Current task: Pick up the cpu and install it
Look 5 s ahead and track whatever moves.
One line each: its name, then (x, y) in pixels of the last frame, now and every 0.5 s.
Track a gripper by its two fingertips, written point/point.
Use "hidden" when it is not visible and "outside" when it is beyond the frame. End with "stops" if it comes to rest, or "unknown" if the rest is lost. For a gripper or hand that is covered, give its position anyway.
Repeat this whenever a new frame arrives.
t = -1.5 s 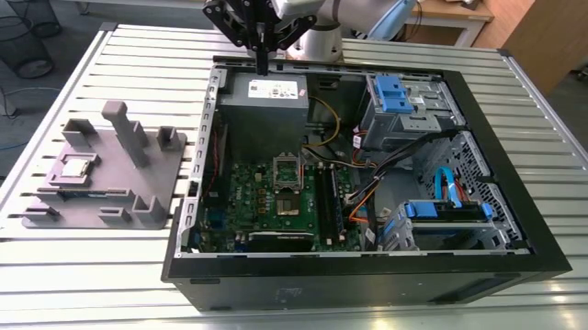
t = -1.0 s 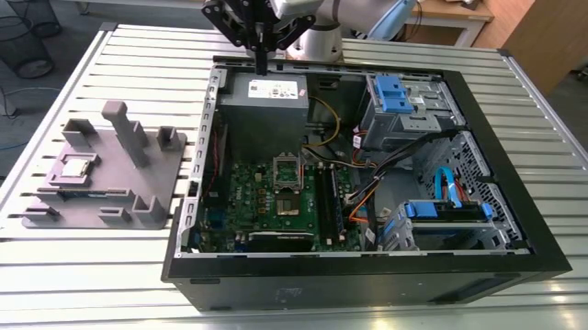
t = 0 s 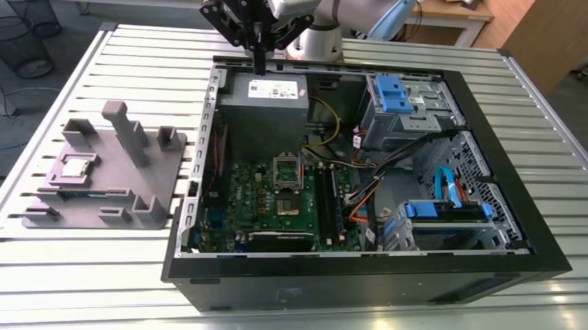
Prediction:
gripper: (261, 76)/(261, 76) (260, 76)/(260, 76) (259, 76)/(259, 76) (258, 76)/(258, 76) (258, 76)/(258, 76) (254, 76)/(254, 76) (249, 76)/(249, 76) (245, 76)/(244, 76) (240, 76)/(240, 76) (236, 76)/(236, 76) (232, 76)/(231, 76)

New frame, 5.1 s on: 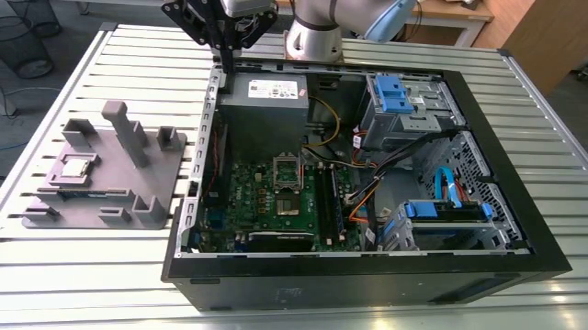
gripper: (231, 76)/(231, 76) (228, 76)/(228, 76) (226, 76)/(226, 76) (225, 76)/(225, 76) (224, 76)/(224, 76) (223, 76)/(223, 76) (222, 76)/(221, 76) (220, 76)/(219, 76) (217, 76)/(217, 76) (214, 76)/(214, 76) (212, 76)/(212, 76)

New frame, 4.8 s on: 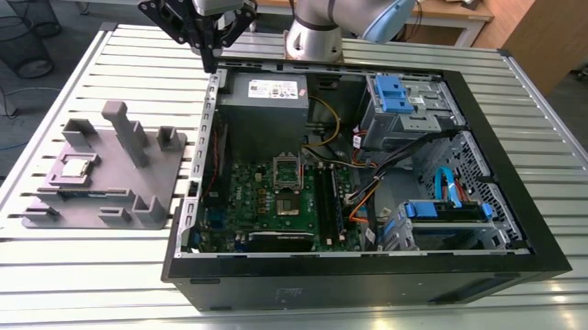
gripper: (213, 76)/(212, 76) (211, 76)/(211, 76) (209, 76)/(209, 76) (208, 76)/(207, 76) (206, 76)/(206, 76) (203, 75)/(202, 75) (202, 75)/(202, 75) (199, 75)/(199, 75) stops

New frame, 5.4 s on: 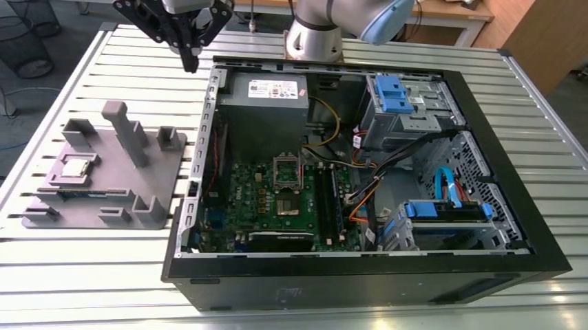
gripper: (193, 75)/(193, 75) (191, 75)/(191, 75) (188, 75)/(188, 75) (185, 75)/(185, 75) (182, 75)/(182, 75) (179, 75)/(179, 75) (176, 75)/(175, 75) (172, 75)/(172, 75) (169, 75)/(169, 75) (165, 75)/(165, 75) (162, 75)/(161, 75)

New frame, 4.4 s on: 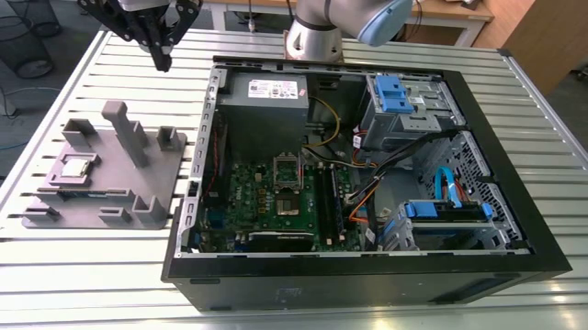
gripper: (166, 75)/(166, 75) (163, 75)/(162, 75) (159, 75)/(159, 75) (156, 75)/(156, 75) (153, 75)/(153, 75) (150, 75)/(150, 75) (147, 75)/(146, 75) (143, 75)/(143, 75) (139, 75)/(139, 75) (136, 75)/(135, 75) (132, 75)/(131, 75)

